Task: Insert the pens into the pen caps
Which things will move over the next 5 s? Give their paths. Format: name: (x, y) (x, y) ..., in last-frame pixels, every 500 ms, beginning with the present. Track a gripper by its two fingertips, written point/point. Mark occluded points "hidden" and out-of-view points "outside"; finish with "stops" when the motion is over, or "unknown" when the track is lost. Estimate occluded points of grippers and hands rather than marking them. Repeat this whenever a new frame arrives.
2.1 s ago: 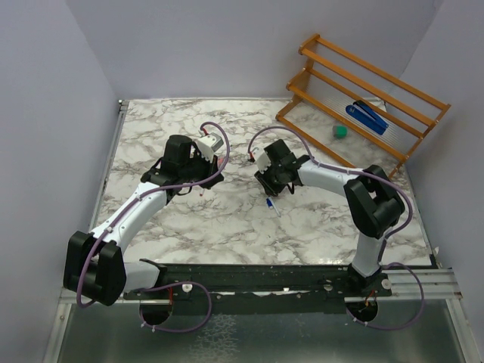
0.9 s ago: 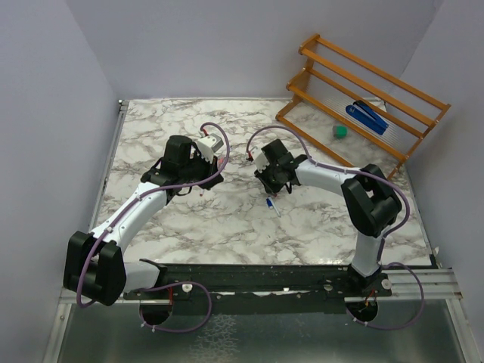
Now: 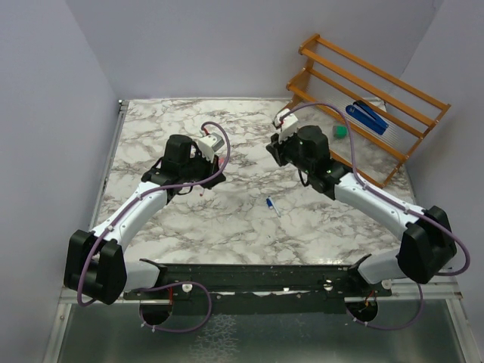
magenta pen cap: hidden (254, 138) (247, 142) (245, 143) (243, 144) (243, 143) (243, 142) (244, 138) (248, 138) (247, 140) (246, 142)
robot's left gripper: (225, 177)/(225, 178) (239, 185)/(240, 186) (245, 182)/(245, 183) (246, 176)/(246, 176) stops
robot's right gripper: (267, 146)/(270, 145) (251, 128)/(253, 126) (246, 134)/(247, 132) (245, 135)/(246, 133) (244, 135)/(245, 133) (245, 132)/(246, 130) (244, 134)/(245, 132) (245, 131)/(246, 129) (249, 132)/(250, 130) (248, 132)/(249, 130) (246, 137)/(247, 135)

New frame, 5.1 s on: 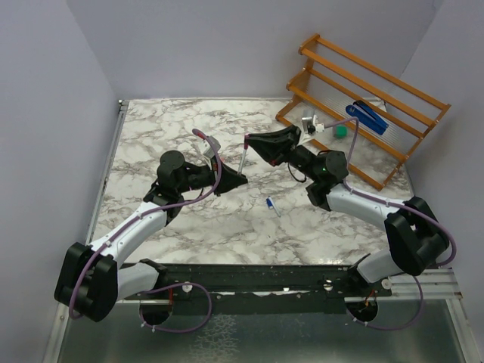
white pen with magenta tip: (241, 163) (242, 162) (244, 162) (240, 128) (244, 153) (245, 164) (245, 168) (245, 168) (243, 168) (239, 174) (232, 183)
magenta pen cap: (246, 143) (248, 146) (251, 148) (247, 113) (250, 138) (253, 151) (253, 155) (252, 156) (250, 156) (246, 161) (243, 169)
robot's left gripper: (247, 177)/(247, 178) (245, 175)/(245, 176) (245, 169)/(246, 170) (243, 132)/(244, 132) (244, 164)/(245, 164) (246, 177)/(246, 178) (247, 179)/(247, 180) (247, 180)/(247, 180) (245, 178)/(246, 179) (243, 179)/(244, 180) (229, 202)/(229, 202)
robot's right gripper: (246, 138)/(247, 136) (249, 149)/(250, 147) (253, 148)/(254, 146) (238, 198)/(238, 197) (267, 155)/(272, 146) (256, 139)/(259, 128) (247, 146)/(249, 135) (245, 144)/(246, 143) (242, 145)/(243, 143) (238, 151)/(242, 142) (286, 116)/(300, 108)

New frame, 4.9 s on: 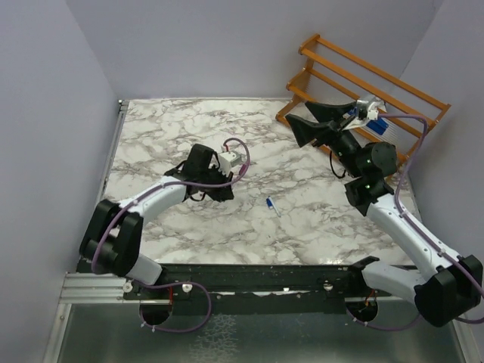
white pen with magenta tip: (234, 182) (220, 186) (218, 186) (218, 186) (218, 186) (218, 186) hidden (218, 186) stops
magenta pen cap: (243, 169) hidden hidden hidden hidden hidden (225, 172) stops
white pen with blue tip: (275, 207) (275, 207) (275, 207) (275, 207) (273, 207) (271, 198) (267, 183) (254, 209) (247, 206) stops
robot's left gripper: (232, 196)/(233, 196) (216, 194)/(217, 194) (204, 188)/(218, 195) (209, 177)/(225, 184) (210, 177)/(226, 185) (210, 174)/(226, 182) (225, 175)/(237, 192) (231, 177)/(239, 200) (235, 178)/(242, 201) (238, 180)/(243, 199) (245, 191)/(247, 204)
robot's right gripper: (288, 113)/(305, 102) (278, 193)/(290, 188) (278, 201)/(285, 198) (273, 209)/(278, 205) (270, 211)/(273, 209) (274, 211)/(274, 211) (263, 178)/(264, 178) (255, 210)/(255, 210) (249, 206)/(249, 206) (246, 207)/(246, 208) (245, 208)/(245, 208)

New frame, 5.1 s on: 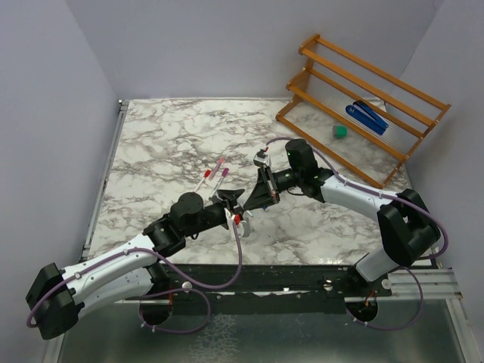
white pen with blue tip: (244, 206) (243, 206) (242, 206) (241, 204) (242, 198) (239, 188) (233, 185) (234, 186) (235, 189) stops
robot's left gripper: (246, 192)/(248, 205) (245, 195)/(246, 202) (244, 200)/(244, 201) (244, 199)/(244, 200) (249, 195)/(249, 196) (244, 193)/(245, 194) stops
robot's right gripper: (245, 208)/(245, 208) (245, 208)/(245, 208) (245, 204)/(246, 207) (259, 171)/(260, 180) (263, 182)/(273, 180) (274, 178)/(287, 188) (258, 185)/(261, 200) (263, 199)/(265, 212) (268, 197)/(269, 211) (262, 198)/(262, 201) (274, 193)/(274, 193)

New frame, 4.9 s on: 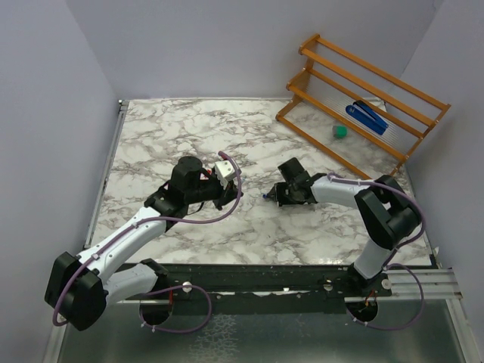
white pen with blue tip: (237, 188) (237, 187) (234, 184) (232, 182) (232, 183) (232, 184) (231, 184) (240, 176) (245, 168) stops
blue pen cap: (266, 196) (267, 203) (267, 203) (267, 203) (267, 203) (267, 203) (265, 191) (250, 139) (249, 135) (248, 143) (248, 146)
robot's left gripper: (243, 192)/(243, 193) (242, 192)/(242, 193) (239, 189)/(239, 189) (238, 187)/(238, 188) (237, 188)/(238, 189) (237, 190)/(237, 190) (237, 189)/(237, 190) (249, 183)/(249, 184) (254, 178)/(254, 179) stops
robot's right gripper: (270, 195)/(270, 195) (291, 166)/(294, 183) (263, 169)/(274, 176) (264, 196)/(273, 199) (265, 198)/(274, 202) (265, 202)/(269, 203) (265, 195)/(268, 195) (245, 140)/(247, 139) (250, 136)/(251, 134) (246, 147)/(248, 145) (246, 149)/(247, 147)

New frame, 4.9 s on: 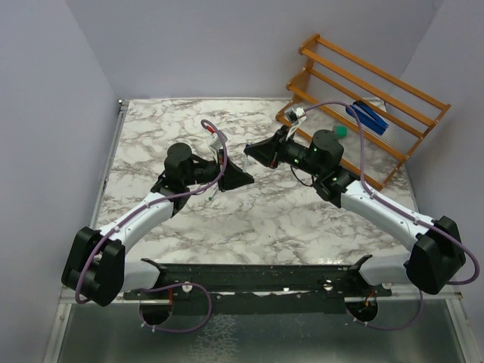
blue pen cap: (248, 146) (247, 147) (247, 149) (246, 149) (246, 146) (246, 145) (242, 150) stops
robot's left gripper: (254, 178)/(254, 178) (253, 178)/(253, 179) (252, 178)/(252, 179) (251, 178)/(251, 178) (250, 177)/(250, 178) (250, 178)/(250, 178) (249, 178)/(249, 178) (244, 177)/(244, 178) (241, 174)/(242, 174) stops
robot's right gripper: (246, 149)/(248, 147) (245, 151)/(246, 149) (245, 152)/(247, 150) (245, 152)/(247, 150) (244, 150)/(245, 148) (245, 145)/(247, 144) (241, 153)/(242, 151) (238, 157)/(239, 156) (238, 157)/(239, 156) (240, 153)/(242, 152) (239, 156)/(241, 156)

